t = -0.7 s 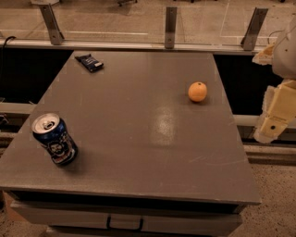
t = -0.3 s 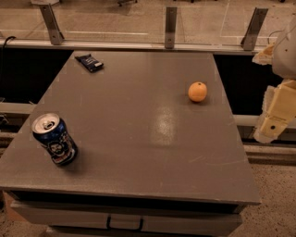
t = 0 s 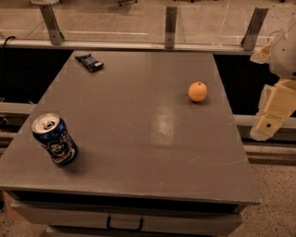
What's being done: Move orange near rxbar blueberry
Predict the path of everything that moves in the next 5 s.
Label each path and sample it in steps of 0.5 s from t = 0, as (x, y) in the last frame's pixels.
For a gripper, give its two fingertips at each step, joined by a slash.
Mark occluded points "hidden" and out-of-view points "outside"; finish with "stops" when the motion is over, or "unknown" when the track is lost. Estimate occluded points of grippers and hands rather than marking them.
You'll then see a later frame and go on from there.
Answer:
orange: (197, 92) (197, 92) (197, 92) (197, 92) (197, 92) (197, 91) (190, 81) (179, 64) (175, 54) (168, 50) (143, 49)
robot gripper with yellow fingers: (258, 136)/(252, 59) (222, 119)/(224, 54) (200, 109)/(207, 56) (189, 106)/(199, 64) (187, 108)/(196, 76) (186, 100)/(190, 83) (178, 87)/(181, 74) (166, 68)/(169, 56) (162, 58)/(165, 44) (155, 53)/(158, 40) (129, 50)/(133, 39)

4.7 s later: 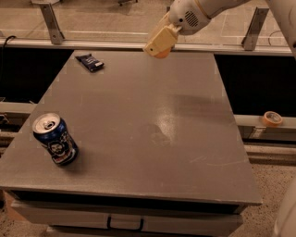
orange: (161, 49) (134, 49) (106, 49) (86, 52) (80, 60) (82, 63) (86, 68) (91, 70) (93, 69) (100, 66) (101, 66)
robot gripper with yellow fingers: (148, 51)/(151, 39) (120, 50)/(124, 39) (92, 48)/(97, 39) (72, 51)/(78, 43) (66, 58)/(72, 50) (70, 61)/(75, 54) (75, 67)/(80, 59) (79, 69)/(84, 61) (81, 71)/(86, 61) (80, 70)/(93, 53) (80, 69)/(95, 49)

